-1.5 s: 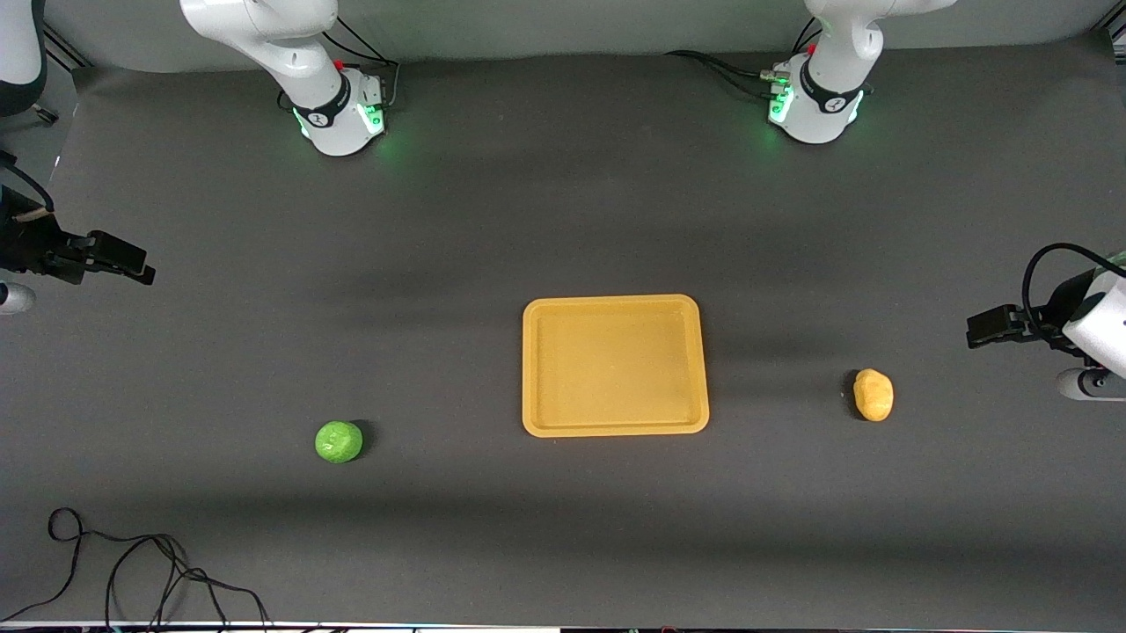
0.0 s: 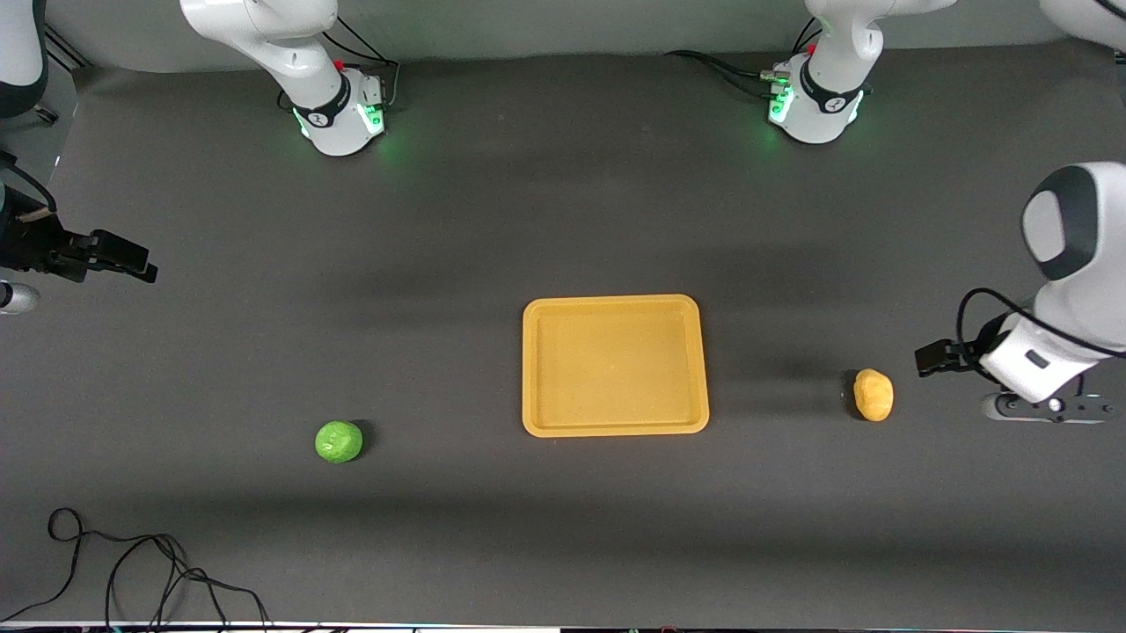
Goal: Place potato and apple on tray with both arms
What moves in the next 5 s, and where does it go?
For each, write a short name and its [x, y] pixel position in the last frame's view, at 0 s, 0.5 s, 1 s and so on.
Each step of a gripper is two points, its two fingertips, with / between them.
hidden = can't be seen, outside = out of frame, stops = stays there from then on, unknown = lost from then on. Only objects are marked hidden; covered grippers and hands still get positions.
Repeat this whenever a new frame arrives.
yellow potato: [873, 394] [873, 394] [870, 394] [867, 394] hidden hidden hidden hidden hidden [677, 360] [677, 360]
robot's left gripper: [923, 371]/[987, 372] [886, 389]/[943, 391] [853, 396]/[902, 397] [856, 392]/[888, 393] [775, 390]/[808, 386] [667, 357]/[697, 353] [664, 360]/[694, 356] [660, 362]/[691, 358] [660, 366]/[705, 360] [694, 374]/[747, 364] [831, 353]/[896, 344]
robot's right gripper: [87, 276]/[152, 276] [88, 276]/[153, 277] [89, 277]/[154, 277] [90, 278]/[155, 279] [91, 280]/[157, 280] [87, 283]/[153, 282] [87, 284]/[153, 282] [109, 306]/[177, 300] [159, 365]/[226, 356] [233, 432]/[292, 422] [287, 444]/[337, 438]

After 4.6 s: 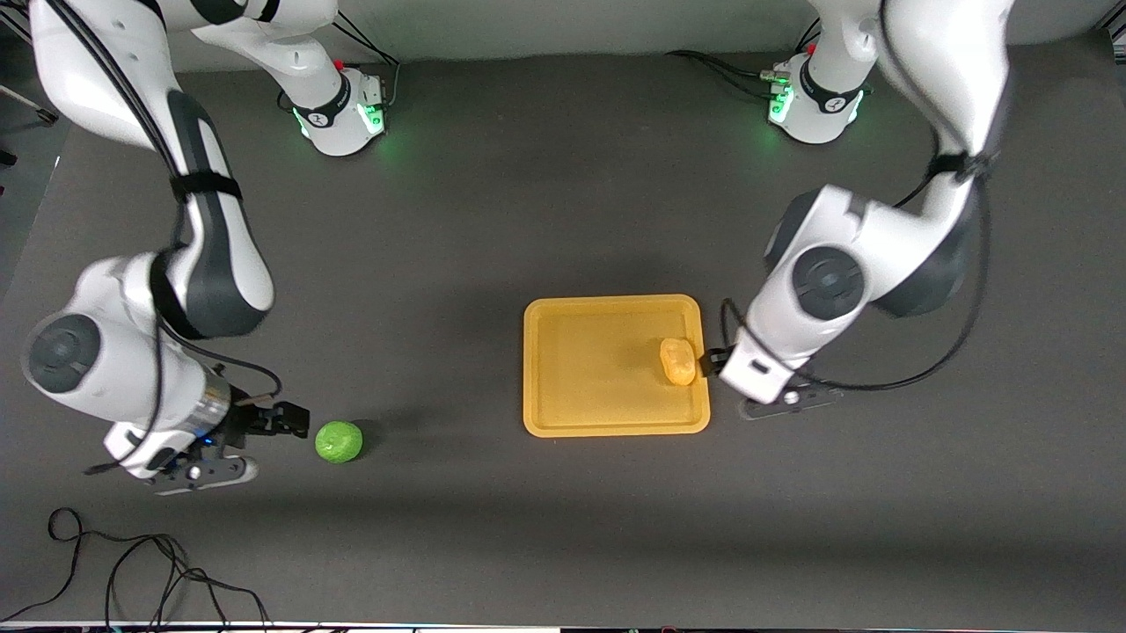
green apple: [338, 441] [338, 441] [338, 441] [315, 440] [356, 399] [431, 348] [579, 338] [602, 368] stops
robot's left gripper: [716, 371]/[771, 359] [857, 347]/[925, 340] [937, 302]/[1007, 301] [939, 299]/[1010, 298] [961, 299]/[1032, 296] [982, 301]/[1056, 295] [984, 293]/[1060, 287] [972, 268]/[1047, 264] [973, 274]/[1047, 270] [978, 280]/[1052, 276] [978, 285]/[1052, 281]
robot's right gripper: [246, 442]/[303, 433] [292, 444]/[341, 438] [311, 451]/[357, 446] [309, 449]/[348, 444] [238, 410]/[288, 402] [411, 351]/[462, 353] [556, 345]/[600, 348] [579, 375]/[618, 377] [584, 376]/[625, 377] [539, 362]/[591, 369] [356, 335]/[423, 344]

